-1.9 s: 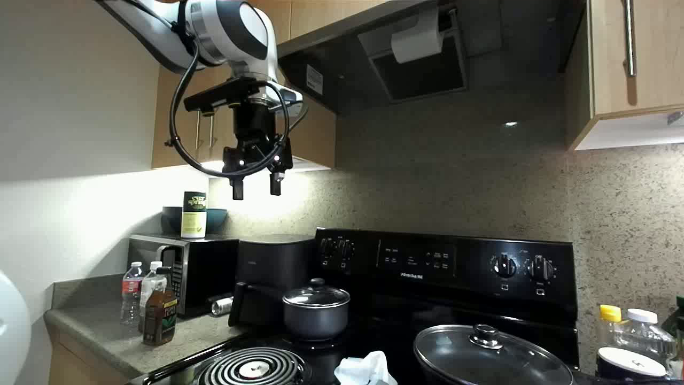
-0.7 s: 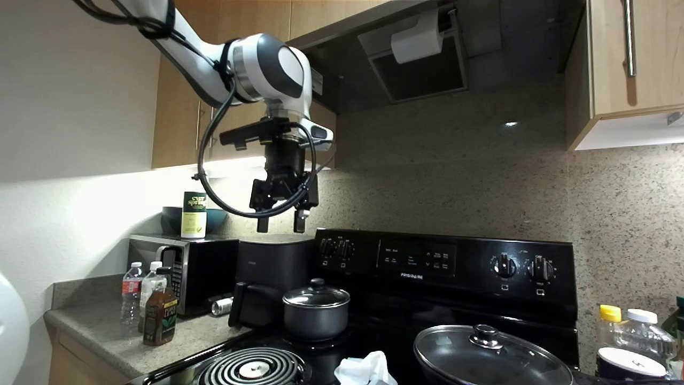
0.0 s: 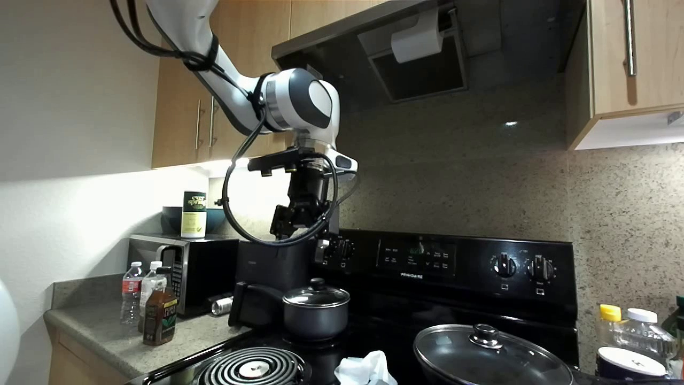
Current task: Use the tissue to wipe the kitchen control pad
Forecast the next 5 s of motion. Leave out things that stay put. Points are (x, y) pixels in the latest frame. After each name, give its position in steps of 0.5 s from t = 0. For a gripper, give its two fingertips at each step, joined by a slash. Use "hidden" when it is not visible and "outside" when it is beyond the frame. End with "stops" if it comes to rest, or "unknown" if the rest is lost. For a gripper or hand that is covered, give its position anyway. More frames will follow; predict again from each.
gripper: (317, 262)/(284, 260) (325, 273)/(293, 270) (360, 340)/(327, 330) (369, 353)/(335, 342) (377, 356)/(344, 343) (385, 363)/(351, 350) (384, 368)/(350, 355) (371, 374)/(346, 367) (362, 371)/(355, 369) (368, 376)/(359, 374) (378, 368)/(353, 363)

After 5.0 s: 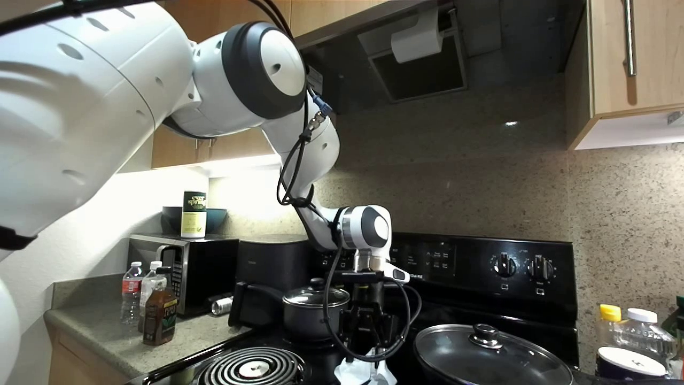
white tissue: (364, 372) (366, 373) (371, 358) (374, 340) (375, 322) (372, 291) (361, 268) (360, 272) (363, 264) (366, 247) (369, 234)
gripper: (378, 368)/(353, 363) (376, 375)/(353, 370) (368, 369)/(363, 368) (372, 315)/(369, 315) (375, 296)/(373, 296) (376, 269)/(374, 269) (363, 242)/(361, 241) (367, 251)/(365, 251) (365, 249)/(363, 249) (367, 237)/(366, 236) (386, 207)/(385, 206)

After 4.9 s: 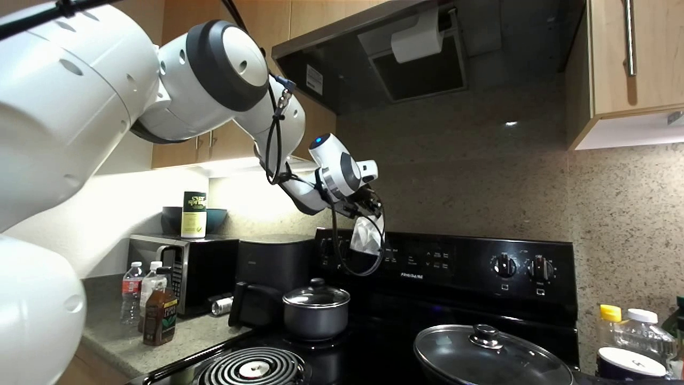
white tissue: (368, 234) (372, 234) (376, 234) (386, 240) (407, 253) (424, 255) (425, 242) (412, 239) (378, 251) (362, 259) (383, 273)
gripper: (380, 215)/(378, 215) (390, 204)/(389, 203) (379, 211)/(377, 211) (374, 231)/(372, 231) (396, 247)/(395, 247) (422, 243)/(421, 242) (430, 215)/(429, 215) (412, 218)/(412, 217) (371, 232)/(370, 232) (359, 237)/(358, 237) (396, 254)/(394, 255)

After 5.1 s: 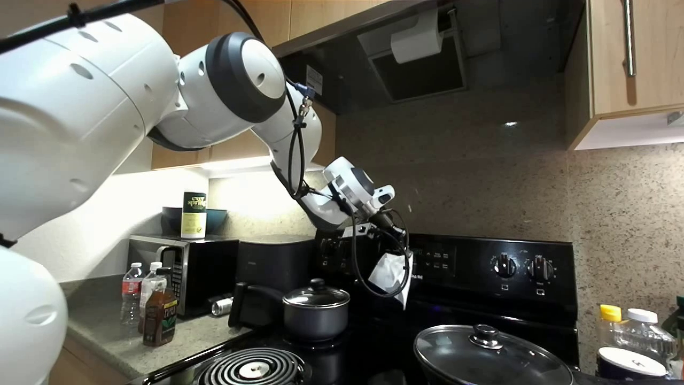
white tissue: (391, 276) (439, 279) (459, 282) (469, 275) (463, 264) (465, 251) (458, 246) (452, 240) (432, 231) (392, 227) (370, 220)
gripper: (410, 255)/(409, 255) (451, 253)/(450, 253) (467, 252)/(466, 251) (472, 246)/(472, 245) (461, 239)/(460, 238) (477, 218)/(477, 217) (481, 205)/(480, 204) (456, 218)/(456, 217) (426, 219)/(425, 218) (385, 221)/(383, 221) (361, 214)/(359, 214)

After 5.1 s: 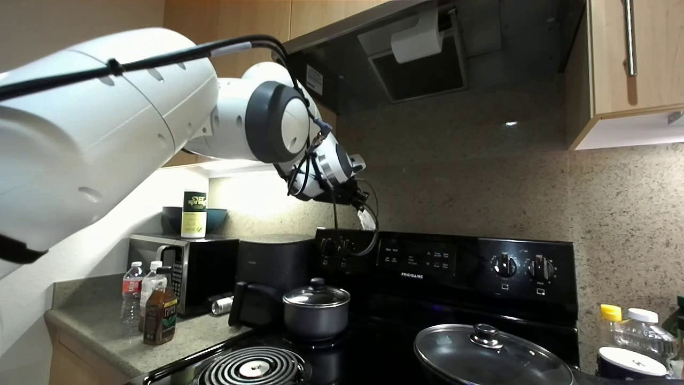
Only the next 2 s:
white tissue: (368, 219) (371, 224) (367, 266) (369, 323) (369, 323)
gripper: (363, 211)/(361, 210) (374, 201)/(373, 201) (365, 213)/(362, 212) (364, 214)/(362, 214) (376, 217)/(366, 216)

